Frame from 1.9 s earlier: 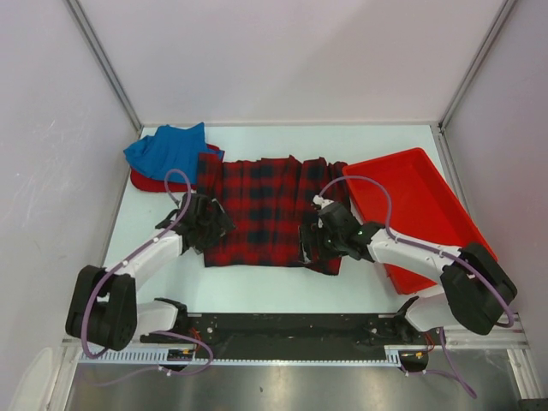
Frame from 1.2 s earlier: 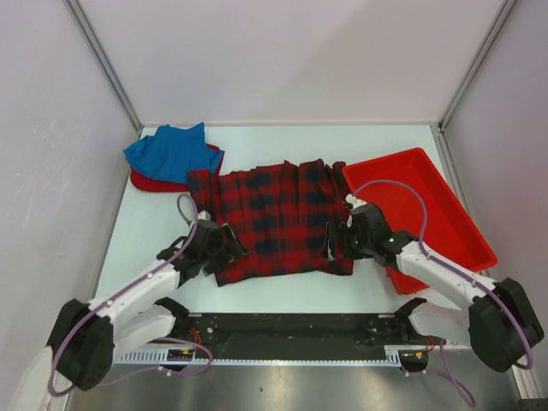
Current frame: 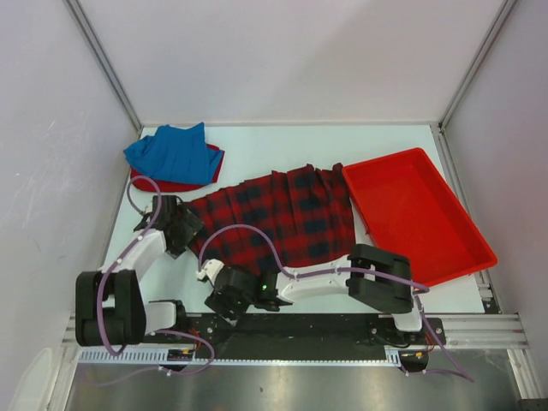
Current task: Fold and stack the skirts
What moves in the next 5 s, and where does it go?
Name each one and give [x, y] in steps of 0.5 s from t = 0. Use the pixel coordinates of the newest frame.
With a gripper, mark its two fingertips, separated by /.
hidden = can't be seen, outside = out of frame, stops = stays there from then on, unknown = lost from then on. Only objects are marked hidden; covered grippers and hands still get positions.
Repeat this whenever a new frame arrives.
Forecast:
red and navy plaid skirt: [277, 232] [276, 232] [256, 237] [256, 236] [274, 232] [286, 233] [289, 234] [289, 234] [289, 233] [290, 233] [286, 235]
robot's left gripper: [185, 249]/[201, 229] [191, 235]/[191, 235] [168, 236]/[168, 236] [178, 211]/[178, 211] [254, 177]/[254, 177] [297, 179]/[297, 179] [303, 195]/[315, 194] [292, 175]/[318, 178] [267, 202]/[291, 203] [260, 214]/[283, 212] [246, 246]/[269, 238]
robot's right gripper: [222, 316]/[234, 296] [227, 302]/[229, 299] [216, 313]/[216, 313] [232, 288]/[232, 288] [295, 261]/[295, 261] [330, 258]/[330, 258] [335, 277]/[335, 277] [327, 278]/[345, 279] [290, 269]/[313, 267] [300, 257]/[324, 264] [295, 230]/[320, 228]

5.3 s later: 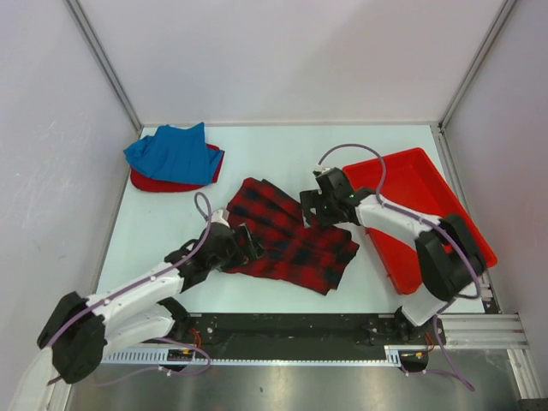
red and navy plaid skirt: [286, 238] [281, 235] [277, 231] [274, 228] [272, 231] [289, 235] stops
robot's left gripper: [241, 259]/[264, 250] [215, 221]/[241, 212] [233, 217]/[251, 214] [243, 209]/[252, 208] [212, 245]/[231, 237] [230, 229]/[259, 224] [223, 261]/[248, 259] [227, 269]/[247, 264] [232, 261]/[232, 261] [229, 252]/[233, 249] [218, 245]/[245, 235]
robot's right gripper: [304, 223]/[330, 219] [323, 242]/[352, 249] [327, 260]/[352, 270] [334, 255]/[335, 256] [322, 226]/[322, 226] [346, 232]/[346, 232] [346, 235]/[347, 235] [349, 238]/[350, 238] [351, 238]/[352, 238] [352, 237]/[353, 237] [347, 239]/[348, 239]

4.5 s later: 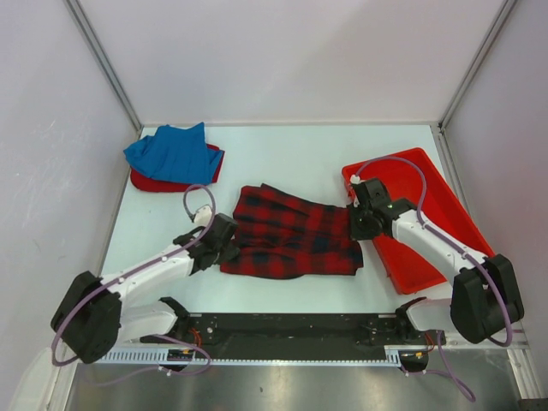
red and navy plaid skirt: [291, 235] [291, 236] [290, 237] [290, 237] [278, 237] [270, 236] [267, 234] [266, 234] [264, 234] [262, 234] [259, 235]
robot's left gripper: [229, 252]/[234, 250] [217, 241]/[245, 231] [264, 245]/[281, 246] [279, 267]/[285, 267] [289, 268]/[292, 268] [245, 236]/[265, 233] [223, 242]/[249, 236] [234, 243]/[258, 238] [257, 228]/[277, 232] [262, 241]/[285, 243] [246, 230]/[269, 223]
robot's right gripper: [352, 237]/[353, 237] [347, 239]/[348, 239] [347, 238]/[348, 238] [347, 239]/[348, 239] [312, 229]/[313, 230] [284, 222]/[285, 222] [259, 222]/[260, 222] [235, 211]/[253, 217] [264, 184]/[284, 188] [266, 214]/[287, 212] [271, 218]/[292, 217]

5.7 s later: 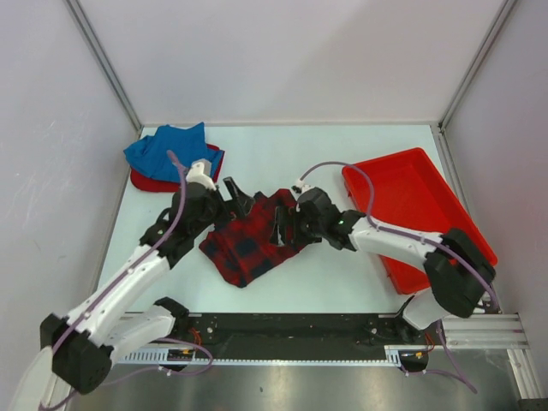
red and navy plaid skirt: [255, 236] [259, 237] [259, 237] [256, 240] [260, 236] [262, 220] [253, 188] [225, 151] [190, 119] [180, 110] [179, 121]
robot's left gripper: [228, 206]/[253, 200] [217, 265]/[241, 254] [223, 269]/[244, 255] [213, 270]/[236, 256] [225, 262]/[244, 248] [237, 242]/[240, 241] [223, 188]/[227, 189] [188, 132]/[192, 133] [166, 103]/[170, 105] [153, 105]/[157, 107] [154, 114]/[158, 115]
robot's right gripper: [271, 240]/[296, 238] [281, 228]/[304, 216] [284, 229]/[307, 219] [277, 233]/[300, 222] [280, 231]/[304, 222] [284, 227]/[310, 219] [322, 193]/[351, 194] [354, 204]/[383, 211] [358, 205]/[388, 212] stops

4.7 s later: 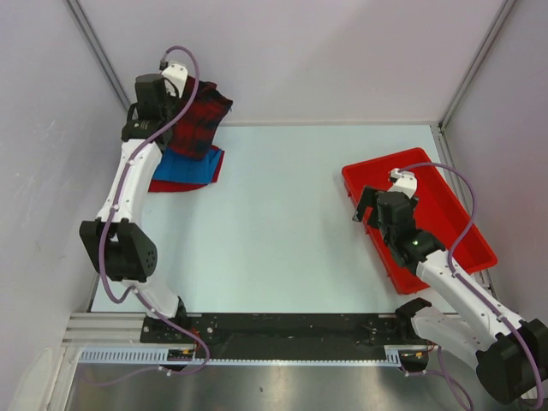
red and navy plaid skirt: [187, 115] [173, 127] [179, 130] [180, 132] [176, 130] [172, 128] [169, 128] [168, 128] [169, 127] [171, 131] [174, 138]
robot's left gripper: [159, 108]/[163, 109] [144, 125]/[148, 125] [146, 128]/[155, 130] [134, 132]/[162, 135] [120, 114]/[148, 101] [154, 143]/[171, 121] [167, 145]/[178, 122] [165, 141]/[173, 118] [174, 129]/[174, 127] [171, 119]/[171, 117] [168, 120]/[168, 117]

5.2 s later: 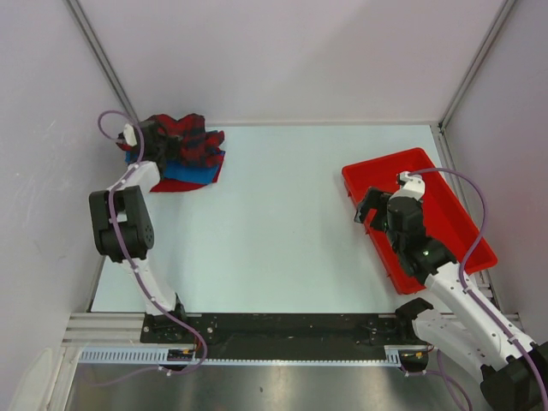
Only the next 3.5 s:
red and navy plaid skirt: [176, 140] [180, 150] [181, 154] [181, 153] [182, 152] [181, 156] stops
robot's left gripper: [180, 140]/[180, 138] [187, 159]/[188, 156] [177, 167]/[180, 149] [162, 171]/[169, 146] [145, 124]/[164, 105] [147, 163]/[166, 145] [140, 153]/[159, 131] [181, 221]/[206, 205]
robot's right gripper: [360, 203]/[389, 211] [360, 207]/[390, 214] [360, 207]/[389, 214] [358, 207]/[387, 214] [355, 208]/[384, 214] [353, 209]/[382, 215] [352, 212]/[380, 218] [348, 215]/[376, 219]

